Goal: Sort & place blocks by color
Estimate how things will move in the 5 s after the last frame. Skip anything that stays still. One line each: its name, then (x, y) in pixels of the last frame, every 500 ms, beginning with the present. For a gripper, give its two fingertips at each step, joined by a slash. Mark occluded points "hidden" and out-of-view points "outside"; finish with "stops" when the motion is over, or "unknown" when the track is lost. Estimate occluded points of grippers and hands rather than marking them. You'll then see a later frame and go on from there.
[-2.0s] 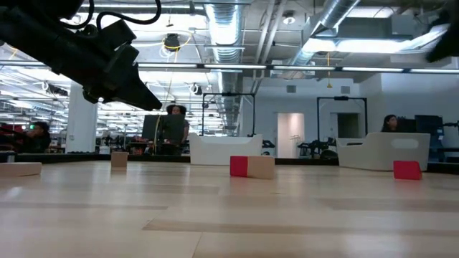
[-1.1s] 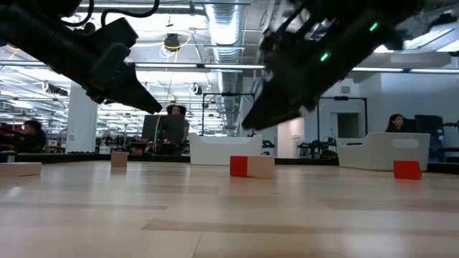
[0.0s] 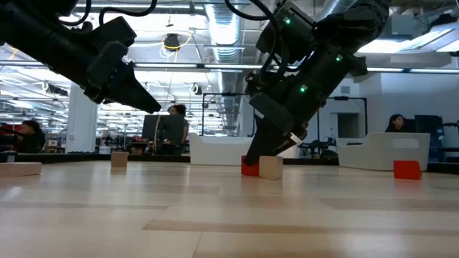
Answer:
red cube: (250, 166) (235, 155) (229, 141) (232, 102) (231, 60) (229, 45) (229, 39) (230, 41) (230, 40) (228, 40) (231, 88)
robot's left gripper: (154, 109)/(159, 108) (163, 129)/(168, 132) (195, 112)/(200, 117) (187, 103)/(196, 111) (204, 94)/(212, 98) (223, 50)/(233, 51) (219, 43)/(229, 45) (221, 43)/(230, 43) (223, 42)/(236, 41) (226, 39)/(232, 40) (228, 85)/(234, 89)
robot's right gripper: (249, 168)/(255, 168) (230, 155)/(236, 158) (212, 133)/(218, 139) (231, 101)/(234, 111) (226, 40)/(226, 58) (226, 25)/(226, 46) (225, 24)/(225, 47) (225, 25)/(227, 48) (225, 24)/(227, 46) (223, 26)/(225, 56) (254, 69)/(261, 87)

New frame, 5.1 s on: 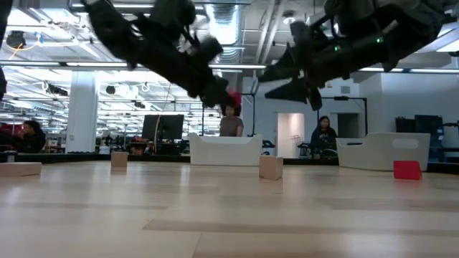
red cube: (232, 100) (227, 110) (224, 117) hidden hidden hidden hidden hidden hidden hidden hidden
red wedge block: (407, 170) (407, 170) (407, 170) (407, 170) (407, 170) (407, 170) (408, 170) (404, 170) (380, 170) (356, 171) (334, 165)
robot's left gripper: (229, 98)/(234, 101) (224, 120)/(227, 121) (218, 136)/(220, 136) (218, 143)/(220, 144) (219, 135)/(222, 132) (216, 117)/(216, 115) (203, 115)/(204, 113) (206, 110)/(207, 108) (205, 111)/(206, 110) (199, 119)/(200, 117) (206, 109)/(207, 107)
robot's right gripper: (257, 80)/(264, 96) (262, 105)/(271, 114) (265, 110)/(275, 118) (271, 117)/(282, 121) (287, 132)/(296, 133) (378, 143)/(370, 144) (429, 158)/(405, 157) (427, 185)/(399, 176) (378, 170)/(356, 163) (367, 175)/(346, 170) (361, 183)/(345, 178)

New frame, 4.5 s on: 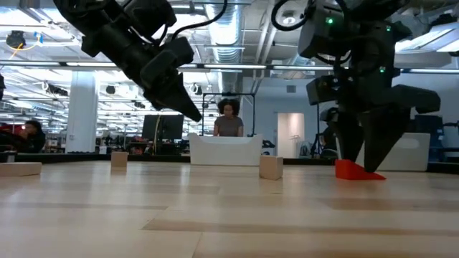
red wedge block: (356, 171) (334, 165) (312, 160) (254, 103) (247, 85) (247, 84) (246, 84) (247, 86) (246, 84) (248, 88) (247, 94)
robot's left gripper: (199, 119)/(200, 117) (206, 109)/(207, 107) (214, 96)/(215, 90) (218, 86)/(226, 74) (227, 73)/(235, 54) (227, 76)/(235, 55) (242, 87)/(249, 65) (238, 94)/(247, 73) (243, 91)/(252, 70) (243, 91)/(250, 76) (244, 90)/(249, 80)
robot's right gripper: (367, 175)/(346, 170) (361, 183)/(345, 178) (309, 168)/(304, 167) (246, 105)/(250, 103) (240, 89)/(245, 85) (239, 88)/(243, 83) (239, 88)/(242, 83) (239, 89)/(243, 85) (238, 88)/(242, 83) (239, 88)/(243, 83) (241, 89)/(246, 83)

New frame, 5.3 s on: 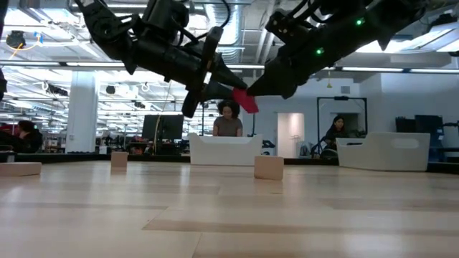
red wedge block: (245, 100) (232, 109) (217, 129) (213, 137) hidden hidden hidden hidden hidden hidden hidden
robot's left gripper: (240, 96)/(245, 87) (230, 103)/(235, 97) (214, 122)/(219, 122) (213, 133)/(219, 133) (205, 131)/(215, 132) (190, 95)/(198, 97) (155, 87)/(157, 85) (144, 73)/(142, 67) (59, 40)/(35, 21) outside outside
robot's right gripper: (246, 94)/(255, 86) (247, 97)/(257, 89) (247, 98)/(258, 91) (250, 103)/(260, 95) (252, 109)/(262, 102) (250, 118)/(256, 112) (230, 85)/(234, 92) (182, 56)/(192, 69) (58, 5)/(98, 38) outside/(4, 62) outside

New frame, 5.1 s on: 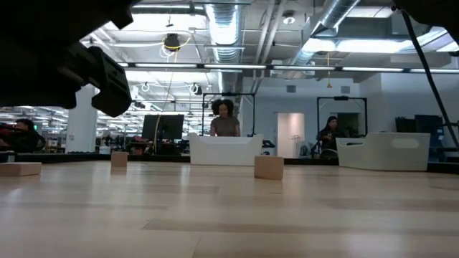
robot's left gripper: outside outside outside outside outside outside outside outside outside outside (51, 73)/(14, 64)
robot's right gripper: outside outside outside outside outside outside outside outside outside (39, 173)/(67, 167) (131, 169)/(144, 161)

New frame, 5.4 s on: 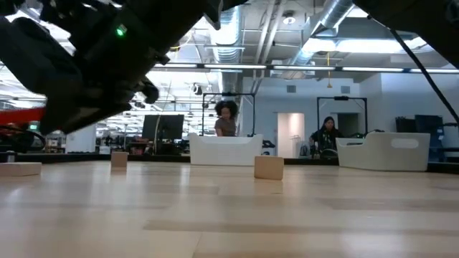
flat red block: (22, 115) hidden (7, 102) (63, 66) (138, 45) (187, 81) (199, 93) (212, 106) hidden hidden hidden
robot's left gripper: (73, 61)/(51, 52) (47, 67)/(17, 49) (58, 70)/(38, 56) (78, 76)/(69, 69) (87, 71)/(83, 66) (108, 78)/(115, 78) (156, 85)/(165, 86) (181, 97)/(188, 99) (177, 103)/(182, 107) (171, 112)/(177, 115) (154, 118)/(158, 120)
robot's right gripper: (52, 131)/(70, 129) outside/(25, 139) (7, 113)/(18, 121) (71, 80)/(76, 85) (150, 49)/(153, 55) (191, 94)/(193, 97) (208, 106)/(209, 109) (220, 100)/(222, 103) (221, 140)/(225, 142) (221, 137)/(228, 141) (203, 113)/(210, 119)

